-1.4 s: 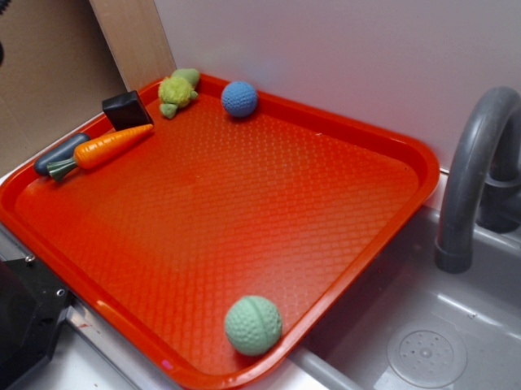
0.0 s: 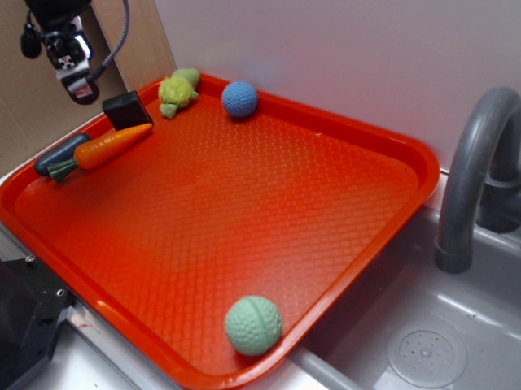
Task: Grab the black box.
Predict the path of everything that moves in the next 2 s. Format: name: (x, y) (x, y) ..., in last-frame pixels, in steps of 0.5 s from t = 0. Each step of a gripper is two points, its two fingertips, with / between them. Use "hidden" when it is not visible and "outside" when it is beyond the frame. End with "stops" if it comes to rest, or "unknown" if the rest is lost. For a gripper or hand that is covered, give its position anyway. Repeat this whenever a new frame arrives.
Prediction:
black box: (128, 113) (128, 114) (128, 115) (101, 80) (82, 46)
orange toy carrot: (101, 150) (86, 157) (72, 163) (67, 166) (64, 168)
robot's right gripper: (85, 57)/(95, 87) (107, 87)/(115, 114) (127, 103)/(136, 127) (120, 77)/(131, 95) (83, 15)/(106, 37)

